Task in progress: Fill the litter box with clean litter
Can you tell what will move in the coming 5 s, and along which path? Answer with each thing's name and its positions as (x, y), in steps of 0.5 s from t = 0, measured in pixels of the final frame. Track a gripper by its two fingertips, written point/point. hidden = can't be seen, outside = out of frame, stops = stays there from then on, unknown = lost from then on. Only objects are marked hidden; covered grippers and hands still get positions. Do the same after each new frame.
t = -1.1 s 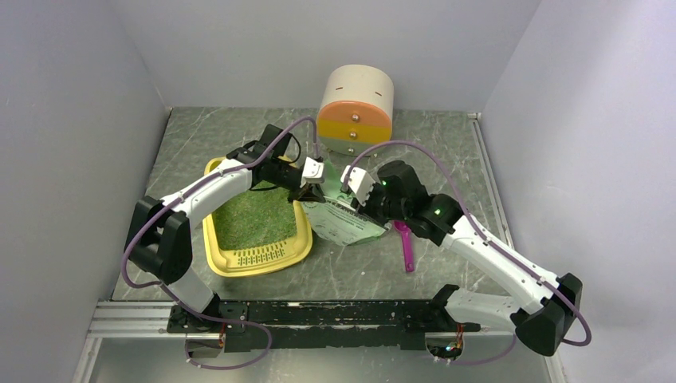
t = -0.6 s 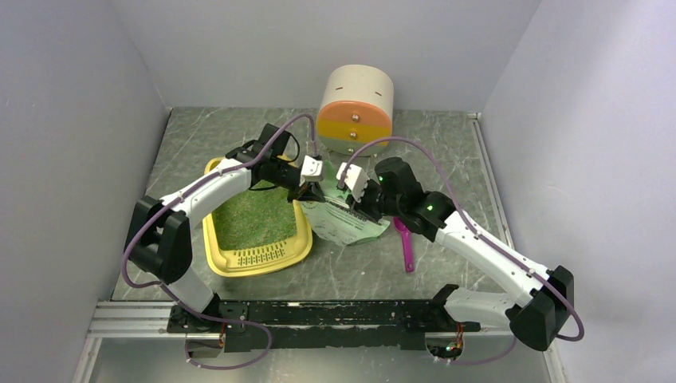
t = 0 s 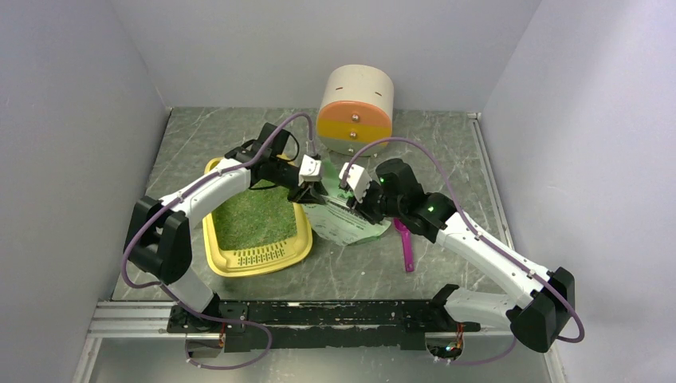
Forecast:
robot's left gripper: (327, 195)/(326, 202) (332, 195)/(328, 208) (329, 203)/(329, 204) (328, 201)/(328, 201) (328, 201)/(328, 201) (328, 201)/(328, 201) (329, 184)/(327, 200) (325, 166)/(327, 191) (306, 148)/(321, 177) (292, 144)/(312, 169) (292, 144)/(312, 169)
robot's right gripper: (354, 209)/(359, 200) (353, 209)/(356, 201) (351, 212)/(359, 196) (354, 205)/(355, 202) (357, 208)/(359, 204) (355, 214)/(365, 197) (370, 198)/(395, 181) (378, 199)/(406, 196) (360, 211)/(381, 197) (350, 217)/(360, 201) (351, 219)/(359, 203)

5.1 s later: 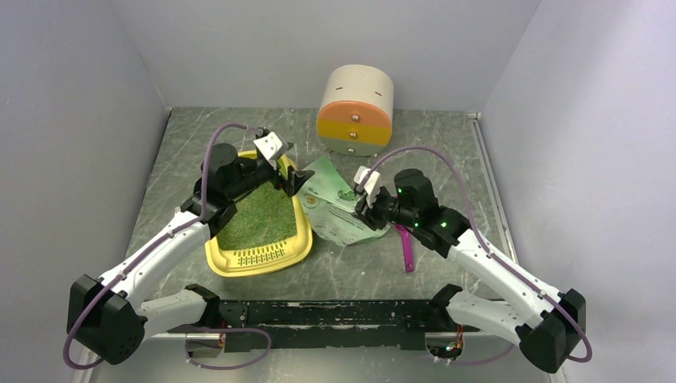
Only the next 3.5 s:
robot's left gripper: (293, 145)/(313, 170) (296, 149)/(314, 174) (298, 153)/(316, 178) (300, 154)/(316, 180) (301, 155)/(318, 181) (287, 141)/(310, 162) (263, 132)/(293, 143) (243, 140)/(276, 140)
robot's right gripper: (352, 213)/(357, 203) (352, 213)/(356, 205) (352, 215)/(357, 204) (357, 215)/(359, 209) (354, 220)/(364, 200) (361, 186)/(388, 166) (373, 157)/(406, 155) (423, 128)/(451, 138)

